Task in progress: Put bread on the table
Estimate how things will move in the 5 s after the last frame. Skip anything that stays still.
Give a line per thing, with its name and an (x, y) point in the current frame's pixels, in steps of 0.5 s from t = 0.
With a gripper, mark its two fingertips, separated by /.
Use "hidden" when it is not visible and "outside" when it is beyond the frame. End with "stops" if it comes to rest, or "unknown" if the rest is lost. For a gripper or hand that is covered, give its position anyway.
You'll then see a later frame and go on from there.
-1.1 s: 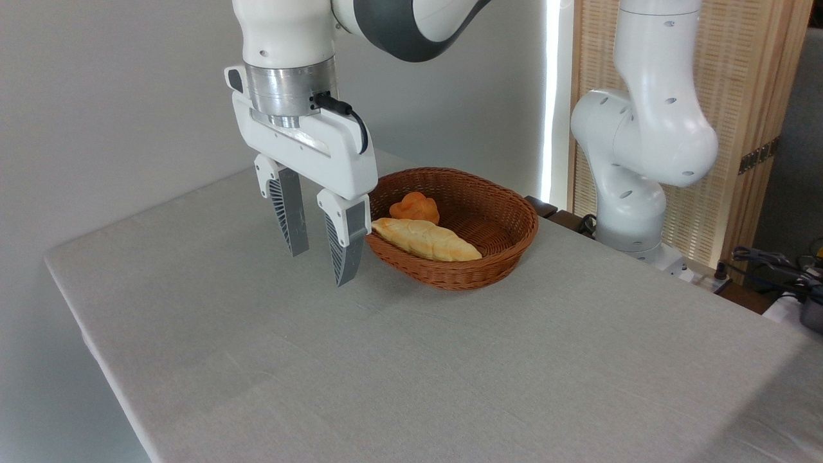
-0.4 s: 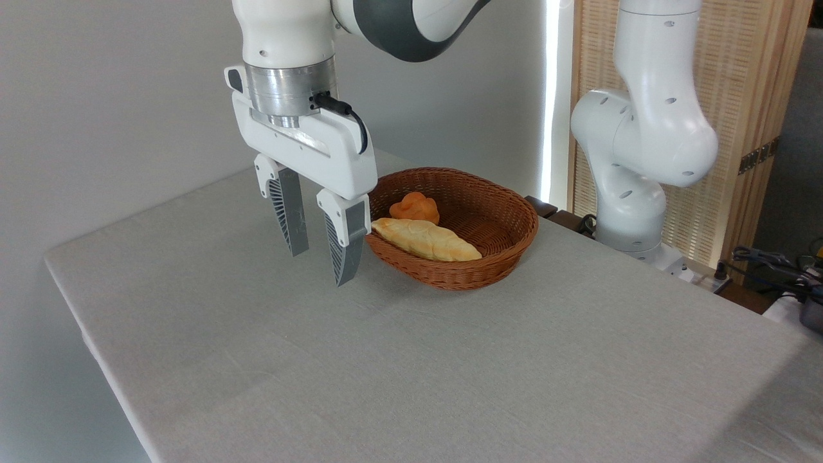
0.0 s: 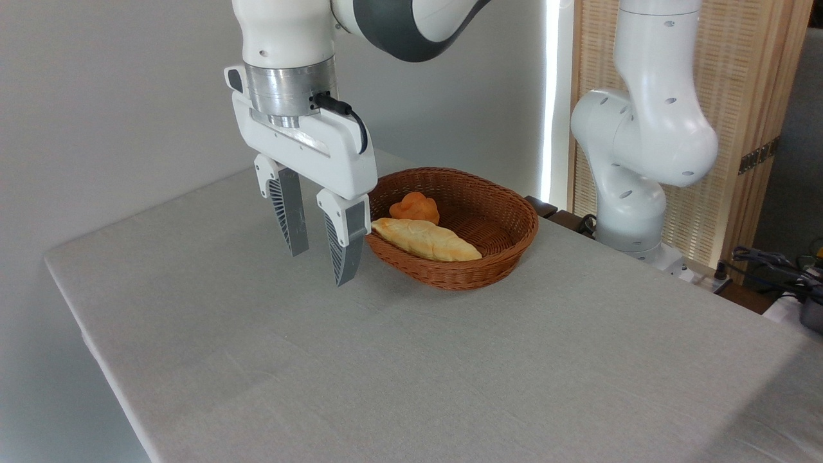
robot gripper: (296, 256)/(339, 286) (296, 256)/(339, 286) (296, 256)/(339, 286) (296, 256)/(339, 286) (296, 256)/(339, 286) (296, 258)/(339, 288) (296, 235)/(338, 263) (330, 198)/(367, 222) (379, 184)/(408, 203) (403, 189)/(426, 205) (414, 202)/(428, 217)

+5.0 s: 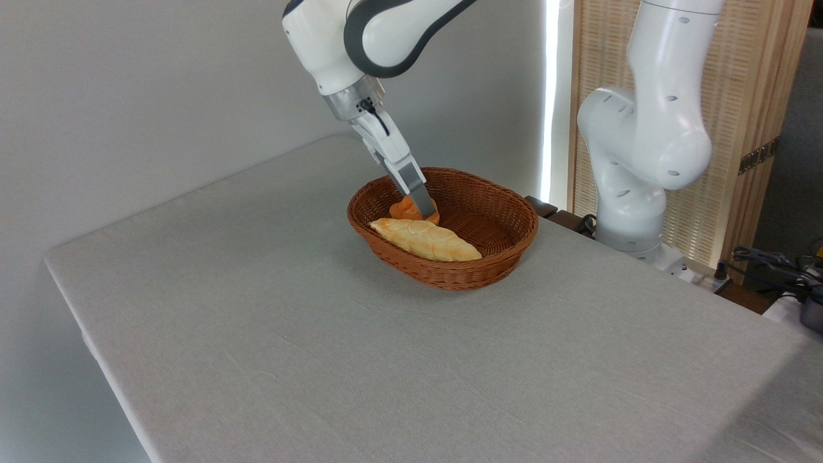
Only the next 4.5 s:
round orange bread bun: (414, 213) (412, 214) (412, 214) (411, 211) (405, 202) (360, 194) (308, 240) (289, 269) stops
robot gripper: (414, 202)/(428, 217) (415, 206)/(427, 220) (415, 208)/(425, 219) (415, 205)/(425, 216) (407, 193)/(417, 203) (360, 184)/(373, 194) (311, 227)/(327, 242) (295, 239)/(318, 264) (283, 246)/(315, 273) (283, 260)/(325, 288)

